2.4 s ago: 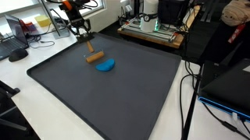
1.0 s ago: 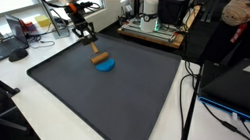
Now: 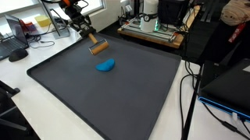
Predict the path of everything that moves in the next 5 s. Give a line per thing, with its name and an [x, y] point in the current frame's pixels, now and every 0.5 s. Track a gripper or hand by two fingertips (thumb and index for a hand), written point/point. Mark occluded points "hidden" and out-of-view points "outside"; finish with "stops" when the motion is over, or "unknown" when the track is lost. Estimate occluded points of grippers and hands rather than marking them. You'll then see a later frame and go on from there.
wooden roller with handle: [97, 44] [95, 46] [94, 53] [93, 55] [96, 52] [99, 50] [99, 49] [100, 50] [104, 52] [107, 57] [107, 58]
white VR controller: hidden hidden hidden hidden hidden hidden hidden hidden [241, 1] [242, 5] [243, 9]
operator's hand: outside outside outside outside outside outside outside outside [240, 1]/[234, 5] [241, 4]/[236, 11] [243, 8]/[237, 17]
gripper: [92, 31]/[87, 34] [90, 32]/[84, 35] [91, 38]/[85, 40] [92, 38]/[85, 40] [98, 36]/[90, 37] [99, 34]/[92, 36] [98, 33]/[91, 35] [101, 32]/[94, 33] [105, 35]/[97, 37] [109, 41]/[101, 43] [108, 42]/[100, 45]

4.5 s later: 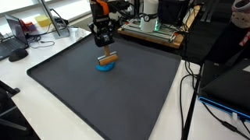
wooden roller with handle: [107, 57] [107, 58] [107, 59] [107, 60] [106, 60] [106, 61] [105, 61] [104, 61] [104, 61] [103, 61] [101, 60]
white VR controller: [242, 5] [243, 9] [245, 16] [245, 19] [240, 21] [234, 22] [226, 24] [220, 24] [215, 24] [212, 24] [212, 23]
operator's hand: [241, 3]/[236, 10] [242, 8]/[237, 16] [245, 14]/[241, 23] [245, 17]/[242, 26] [240, 19]/[238, 28] [234, 20]/[233, 29] [226, 21]/[226, 30] [219, 22]/[220, 30] [214, 22]/[214, 30] [212, 21]/[211, 29] [212, 21]/[210, 28]
gripper: [109, 40]/[101, 42] [108, 42]/[100, 44] [107, 43]/[100, 46] [107, 45]/[100, 48] [107, 45]/[100, 48] [106, 46]/[99, 48] [105, 46]/[97, 48] [104, 45]/[96, 48] [103, 45]/[96, 48] stops

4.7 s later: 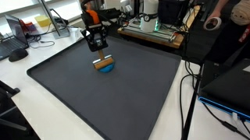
wooden roller with handle: [103, 61] [100, 59] [97, 57] [89, 49] [88, 49] [85, 44] [86, 41] [90, 40] [94, 39] [97, 43] [97, 44]
white VR controller: [212, 24] [212, 23] [211, 23] [215, 16] [218, 3] hidden hidden hidden [236, 1] stops
operator's hand: [212, 21]/[210, 29] [212, 21]/[209, 28] [211, 20]/[209, 28] [215, 14]/[211, 22] [216, 2]/[215, 10] outside outside outside [233, 1]/[228, 9] [233, 2]/[227, 11] [233, 2]/[227, 11]
gripper: [102, 45]/[95, 47] [101, 45]/[94, 47] [98, 43]/[91, 45] [89, 38]/[83, 39] [89, 37]/[83, 39] [87, 32]/[79, 33] [89, 24]/[82, 26] [92, 20]/[85, 22] [93, 17]/[88, 21] [94, 22]/[90, 27] [94, 25]/[90, 30]

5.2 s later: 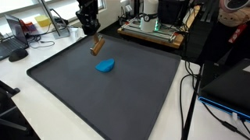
wooden roller with handle: [97, 44] [95, 44] [96, 45] [97, 47] [96, 51] [95, 53] [95, 54] [96, 54] [96, 55] [94, 61] [95, 63]
white VR controller: [236, 3] [238, 2] [239, 5] [235, 16] [226, 27] [221, 33] hidden hidden hidden [239, 3] [236, 7]
operator's hand: [233, 2]/[227, 11] [235, 1]/[229, 10] [236, 4]/[230, 14] [231, 12]/[222, 25] [223, 24]/[215, 32] [219, 30]/[211, 37] outside outside outside [233, 0]/[233, 6] [230, 2]/[233, 11]
gripper: [94, 25]/[90, 30] [92, 24]/[88, 29] [93, 24]/[89, 29] [92, 25]/[89, 30] [86, 30]/[85, 35] [85, 34]/[85, 40] [81, 36]/[80, 41] [83, 36]/[83, 42] [82, 39]/[83, 44] [79, 47]/[80, 52] [80, 49]/[81, 54]

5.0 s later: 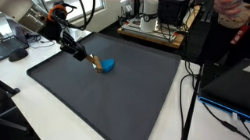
wooden roller with handle: [95, 63] [95, 62] [95, 62] [92, 61] [89, 62] [90, 62] [91, 62] [93, 62] [97, 62] [102, 60] [107, 59]
gripper: [80, 49]/[81, 54] [82, 48]/[83, 53] [82, 49]/[83, 54] [76, 46]/[77, 51] [75, 46]/[75, 51] [73, 47]/[74, 53] [77, 47]/[77, 55] [84, 47]/[82, 56] [98, 42]/[94, 51] [111, 45]/[106, 53] [113, 47]/[108, 55]

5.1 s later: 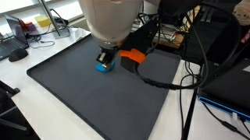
wooden roller with handle: [108, 59] [104, 58] [102, 57] [101, 56] [103, 51] [105, 45] [97, 42] [95, 42] [89, 47] [89, 45] [89, 43]
gripper: [113, 47]/[107, 55] [111, 45]/[105, 54] [111, 43]/[105, 52] [111, 41]/[105, 50] [116, 41]/[109, 49] [113, 34]/[106, 41] [100, 28]/[93, 36] [91, 28]/[84, 36] [82, 29]/[76, 37] [77, 29]/[72, 37] [77, 29]/[73, 37]

